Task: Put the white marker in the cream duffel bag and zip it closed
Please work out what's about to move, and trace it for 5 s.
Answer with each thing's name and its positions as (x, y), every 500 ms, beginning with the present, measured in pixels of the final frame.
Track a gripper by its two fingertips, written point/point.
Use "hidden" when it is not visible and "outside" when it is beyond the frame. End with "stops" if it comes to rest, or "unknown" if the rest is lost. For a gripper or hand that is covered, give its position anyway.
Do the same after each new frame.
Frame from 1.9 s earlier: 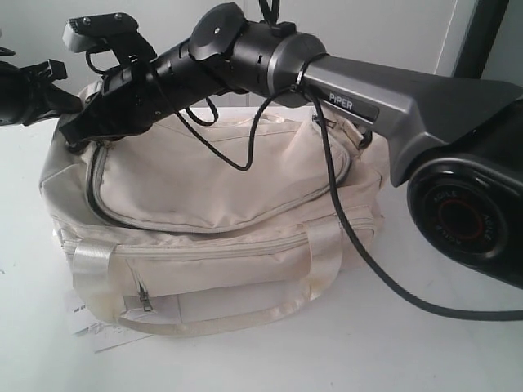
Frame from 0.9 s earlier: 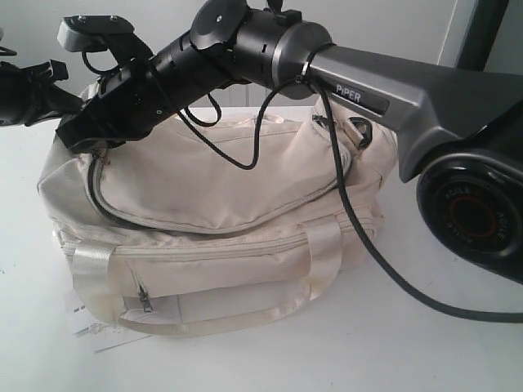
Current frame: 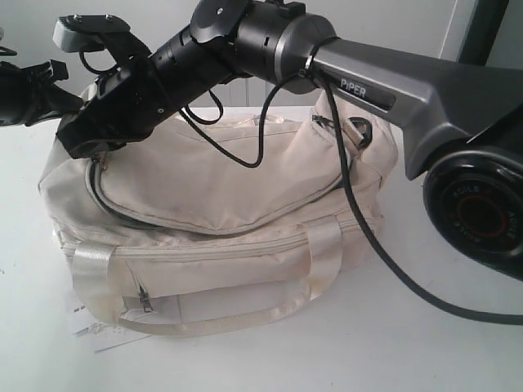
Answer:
left gripper: (84, 102)/(83, 109) (84, 103)/(83, 109) (85, 103)/(83, 110) (85, 104)/(83, 110) (86, 104)/(84, 110) (85, 104)/(83, 110) (66, 90)/(32, 109) (64, 140)/(37, 159) (74, 153)/(55, 171) (78, 163)/(69, 177) (77, 166)/(74, 175)
right gripper: (59, 136)/(72, 156) (55, 145)/(68, 167) (58, 157)/(71, 178) (62, 169)/(74, 189) (68, 180)/(80, 197) (68, 181)/(80, 198) (65, 180)/(78, 197) (66, 180)/(79, 197) (66, 180)/(79, 197) (67, 180)/(79, 196) (70, 185)/(82, 199)

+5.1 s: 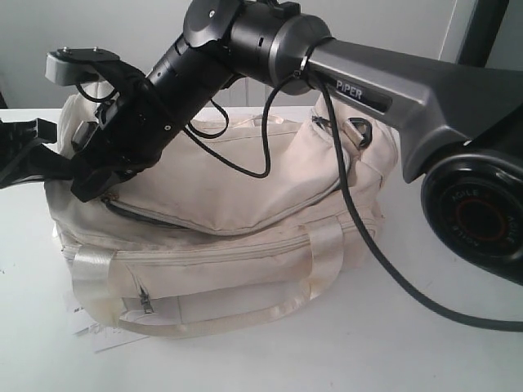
right gripper: (71, 187)/(83, 201) (74, 190)/(86, 204) (78, 190)/(90, 203) (82, 189)/(95, 201) (85, 189)/(98, 201) (87, 191)/(100, 203) (89, 193)/(102, 205) (96, 196)/(110, 208) (115, 206)/(129, 216) (122, 205)/(136, 217) (129, 206)/(143, 216)

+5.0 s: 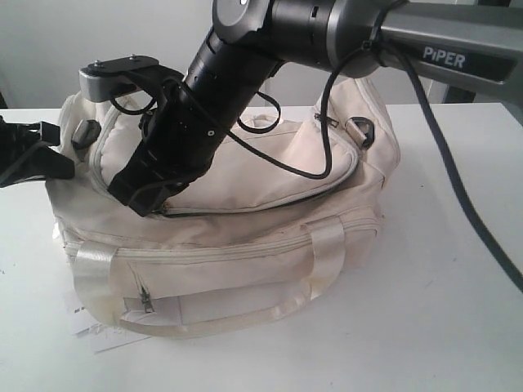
right gripper: (129, 206)/(143, 216) (135, 202)/(149, 212) (140, 200)/(155, 208) (148, 206)/(164, 212) (156, 211)/(172, 216) (172, 206)/(189, 205) (174, 207)/(191, 206) (195, 208)/(211, 208) (205, 212)/(221, 210) (220, 196)/(234, 198) (234, 180)/(248, 186)

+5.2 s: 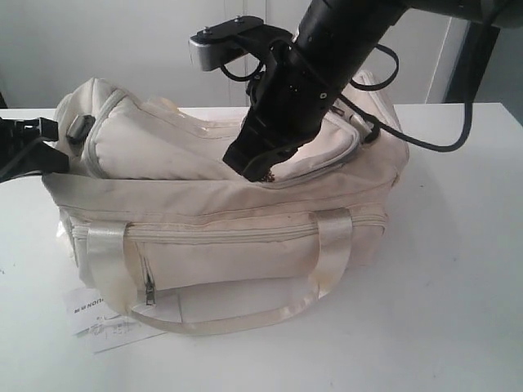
left gripper: (69, 159)/(68, 169) (72, 152)/(70, 163) (80, 139)/(78, 152) (131, 124)/(136, 164) (189, 160)/(193, 214) (203, 173)/(212, 220) (204, 182)/(212, 216) (205, 191)/(212, 212) (208, 194)/(215, 207) (201, 196)/(208, 209) (191, 200)/(199, 213)
right gripper: (240, 173)/(253, 181) (236, 174)/(249, 185) (239, 178)/(252, 189) (239, 178)/(252, 189) (239, 178)/(252, 189) (240, 178)/(253, 189) (244, 177)/(256, 187) (248, 176)/(260, 185) (254, 171)/(265, 179) (276, 165)/(288, 172) (299, 161)/(312, 166)

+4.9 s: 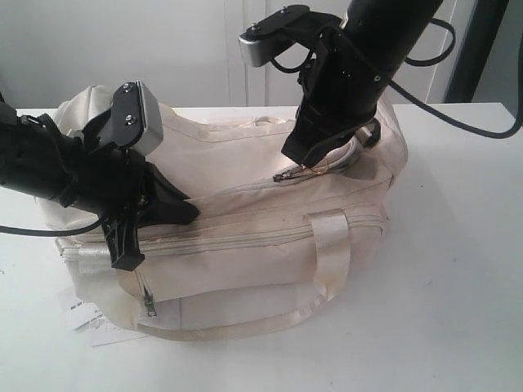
left gripper: (191, 200)/(199, 213) (191, 200)/(199, 213) (191, 200)/(199, 213) (191, 200)/(198, 213) (190, 200)/(197, 213) (187, 198)/(194, 212) (183, 174)/(195, 202) (208, 145)/(225, 189) (274, 133)/(295, 177) (313, 134)/(338, 167) (316, 145)/(334, 169)
right gripper: (297, 162)/(310, 167) (310, 157)/(323, 163) (323, 153)/(337, 158) (342, 145)/(356, 152) (361, 138)/(374, 146) (364, 132)/(376, 142) (361, 116)/(372, 126) (351, 109)/(362, 118) (349, 118)/(362, 127) (363, 116)/(378, 125) (357, 114)/(371, 123)

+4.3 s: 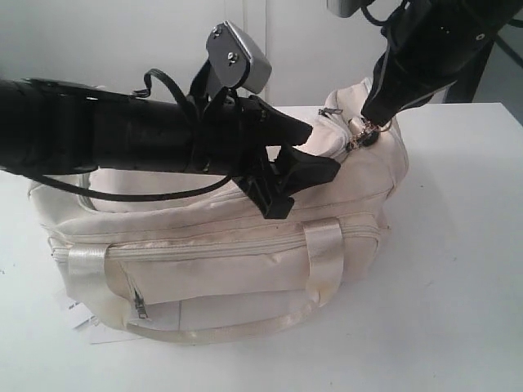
left gripper: (311, 130)/(340, 167) (315, 141)/(336, 168) (318, 152)/(331, 169) (321, 163)/(327, 171) (321, 160)/(326, 168) (320, 157)/(326, 165) (321, 154)/(326, 162) (321, 152)/(326, 160) (321, 151)/(327, 158) (303, 135)/(325, 161) (271, 101)/(306, 138)
right gripper: (365, 117)/(381, 126) (359, 115)/(374, 124) (353, 112)/(367, 122) (347, 110)/(360, 120) (338, 104)/(350, 114) (329, 98)/(340, 109) (324, 91)/(333, 102) (319, 84)/(327, 95) (303, 76)/(309, 88) (308, 68)/(321, 84) (332, 64)/(344, 89)

